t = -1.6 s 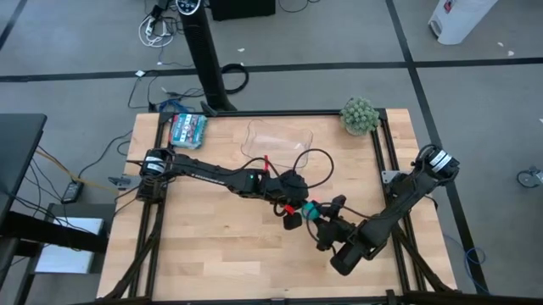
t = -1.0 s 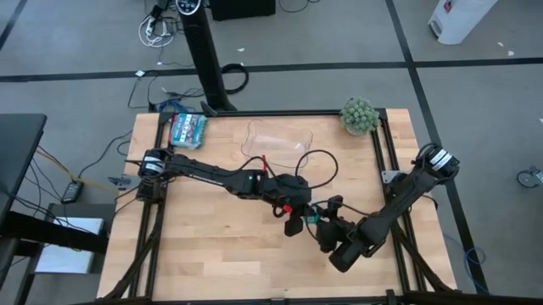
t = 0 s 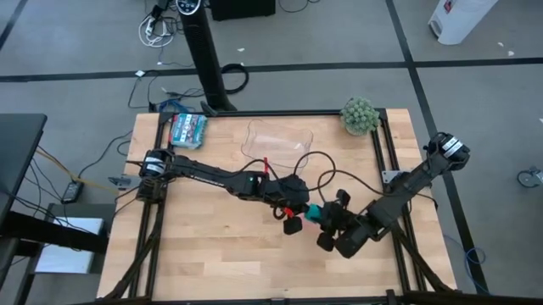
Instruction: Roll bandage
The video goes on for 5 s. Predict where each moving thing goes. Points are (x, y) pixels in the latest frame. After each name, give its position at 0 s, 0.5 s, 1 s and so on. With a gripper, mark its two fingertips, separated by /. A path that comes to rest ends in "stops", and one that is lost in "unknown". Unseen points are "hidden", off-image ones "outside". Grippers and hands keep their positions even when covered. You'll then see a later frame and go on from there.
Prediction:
teal bandage roll: (313, 213) (318, 216) (324, 219) (323, 219) (314, 214) (312, 211) (318, 214) (322, 214) (325, 213) (327, 212) (328, 217)
clear plastic zip bag: (307, 210) (310, 213) (313, 217) (314, 218) (311, 216) (309, 213) (309, 206) (311, 204) (313, 202) (315, 200) (314, 208)
pink bandage roll: hidden hidden hidden (313, 223) (314, 224) hidden (305, 202) (306, 201) (307, 199) (308, 197) (309, 208)
robot's left gripper: (311, 213)/(311, 213) (311, 217)/(311, 217) (317, 217)/(317, 218) (318, 221)/(318, 221) (310, 207)/(310, 207) (310, 207)/(310, 207) (302, 203)/(302, 204) (302, 206)/(302, 207) stops
robot's right gripper: (311, 216)/(314, 210) (308, 217)/(310, 211) (318, 223)/(319, 217) (325, 226)/(326, 221) (313, 217)/(314, 212) (313, 212)/(313, 209) (324, 215)/(324, 211) (337, 221)/(340, 209) (331, 224)/(330, 212) (330, 219)/(329, 213) (324, 221)/(324, 221)

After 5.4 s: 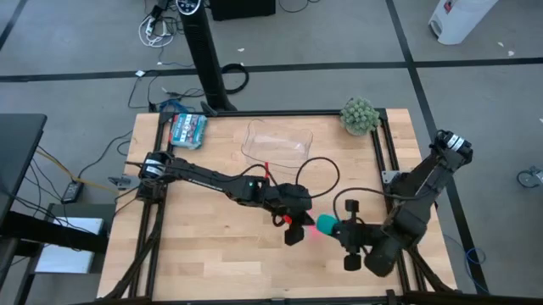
teal bandage roll: (327, 225) (325, 219) (322, 212) (317, 219) (315, 212) (322, 200) (318, 208) (317, 213) (320, 215) (317, 220) (313, 226)
clear plastic zip bag: (314, 224) (316, 210) (315, 217) (313, 215) (314, 208) (320, 194) (319, 202) (321, 210) (325, 216) (324, 223) (319, 228)
pink bandage roll: (311, 229) (313, 205) (312, 223) (311, 212) (311, 202) (316, 187) (316, 195) (316, 199) hidden hidden (306, 231)
robot's left gripper: (313, 222)/(313, 222) (315, 215)/(315, 216) (316, 216)/(316, 216) (318, 209)/(318, 209) (317, 214)/(317, 215) (314, 219)/(314, 220) (316, 224)/(316, 225) (319, 227)/(319, 227) (319, 225)/(319, 225) (317, 226)/(317, 226) (311, 228)/(311, 229)
robot's right gripper: (324, 230)/(324, 230) (322, 225)/(322, 225) (317, 217)/(317, 217) (315, 226)/(315, 226) (308, 213)/(308, 213) (318, 204)/(318, 204) (313, 219)/(314, 215) (320, 227)/(321, 218) (334, 233)/(334, 224) (338, 235)/(336, 225) (339, 233)/(338, 224)

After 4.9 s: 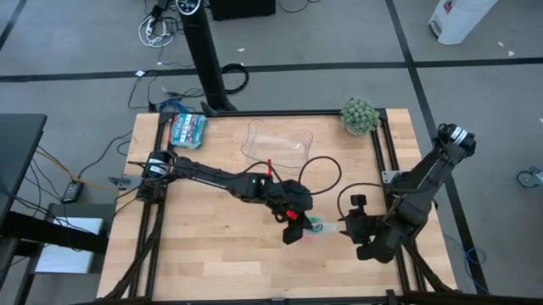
teal bandage roll: (314, 225) (311, 226) (323, 237) (311, 223) (307, 221) (307, 219) (313, 221) (314, 228) (310, 228) (308, 225) (306, 222)
clear plastic zip bag: (321, 228) (313, 228) (321, 239) (311, 223) (308, 222) (307, 216) (314, 221) (315, 229) (313, 229) (310, 227) (308, 225)
pink bandage roll: (307, 230) (303, 231) (320, 247) (306, 229) (300, 226) (302, 202) (318, 222) (319, 237) (316, 235) (313, 233) (309, 231)
robot's left gripper: (312, 228)/(312, 228) (308, 226)/(308, 227) (307, 207)/(306, 213) (318, 218)/(317, 225) (315, 218)/(315, 225) (314, 211)/(313, 218) (311, 213)/(311, 213) (302, 211)/(302, 211) (308, 214)/(308, 222) (308, 209)/(308, 215) (307, 212)/(307, 212)
robot's right gripper: (341, 231)/(339, 222) (329, 227)/(329, 225) (338, 236)/(338, 236) (320, 225)/(320, 225) (313, 221)/(313, 221) (311, 221)/(311, 221) (310, 220)/(310, 220) (312, 221)/(312, 221) (311, 221)/(311, 221) (309, 222)/(309, 221) (313, 225)/(314, 218)

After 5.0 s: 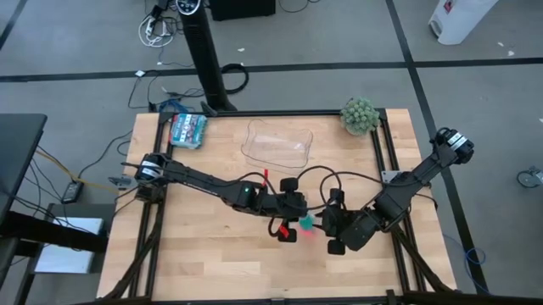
clear plastic zip bag: (308, 225) (310, 226) (311, 228) (312, 229) (311, 229) (311, 227) (310, 226) (309, 227) (314, 218) (313, 215) (313, 228)
pink bandage roll: (309, 231) (313, 231) (316, 232) (317, 233) (316, 233) (316, 231) (316, 229) (315, 230) (319, 223) (320, 212) hidden
robot's left gripper: (307, 212)/(307, 212) (308, 215)/(308, 217) (314, 212)/(313, 224) (312, 215)/(312, 217) (311, 215)/(311, 216) (309, 215)/(309, 216) (301, 218)/(300, 219) (302, 221)/(302, 223) (304, 206)/(304, 212) (300, 200)/(302, 210) (294, 215)/(294, 225)
robot's right gripper: (313, 225)/(314, 218) (313, 220)/(313, 220) (312, 221)/(312, 221) (311, 221)/(311, 221) (312, 222)/(312, 218) (310, 213)/(310, 212) (313, 212)/(313, 212) (313, 229)/(313, 223) (314, 213)/(314, 213) (318, 212)/(318, 212) (309, 250)/(310, 243)

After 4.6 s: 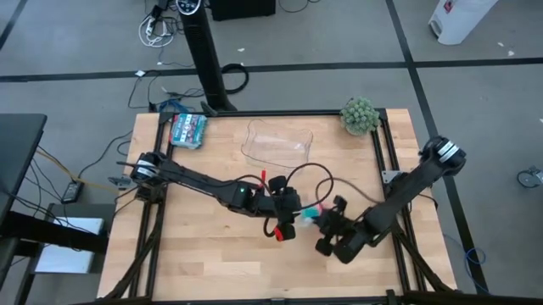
teal bandage roll: (311, 213) hidden hidden hidden hidden hidden hidden hidden (321, 202) (319, 195) (317, 184)
clear plastic zip bag: (312, 214) (313, 231) (314, 248) (316, 261) (319, 259) (322, 258) (322, 250) (320, 232) (319, 213) (316, 199) (314, 186)
pink bandage roll: (320, 209) hidden hidden hidden hidden (326, 236) (326, 231) (327, 219) (329, 206) (328, 195) (326, 186)
robot's left gripper: (298, 203)/(299, 213) (293, 218)/(294, 228) (293, 226)/(293, 237) (290, 240)/(290, 251) (279, 253)/(279, 264) (276, 256)/(277, 267) (274, 258)/(276, 270) (276, 236)/(280, 246) (287, 233)/(289, 241) (297, 213)/(299, 220) (298, 192)/(299, 201)
robot's right gripper: (312, 219)/(312, 218) (314, 258)/(314, 251) (325, 260)/(323, 253) (310, 256)/(304, 245) (303, 252)/(295, 241) (303, 255)/(294, 245) (301, 251)/(300, 251) (298, 216)/(298, 216) (316, 195)/(316, 195) (324, 182)/(324, 182) (324, 170)/(324, 170)

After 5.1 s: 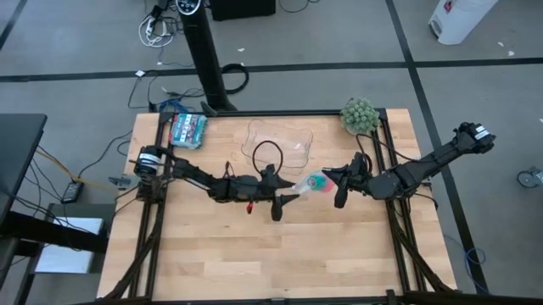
teal bandage roll: (316, 182) (311, 186) (302, 191) (292, 197) stops
clear plastic zip bag: (313, 184) (311, 185) (302, 190) (291, 196) (291, 197) (290, 199) (289, 199) stops
pink bandage roll: (326, 185) (320, 189) (307, 196) (291, 203) (289, 203) (288, 203) (285, 202) (283, 201) (281, 200) stops
robot's left gripper: (297, 187)/(299, 198) (299, 185)/(299, 186) (289, 185)/(289, 186) (286, 193)/(286, 195) (285, 196)/(285, 198) (281, 184)/(282, 193) (280, 185)/(281, 195) (283, 191)/(283, 191) stops
robot's right gripper: (323, 170)/(323, 170) (323, 174)/(323, 174) (323, 181)/(324, 175) (296, 198)/(296, 190) (288, 199)/(287, 193) (293, 193)/(293, 193) (293, 195)/(293, 195) (293, 196)/(293, 194) (287, 194)/(287, 185) (284, 190)/(284, 182) (284, 187)/(284, 186)

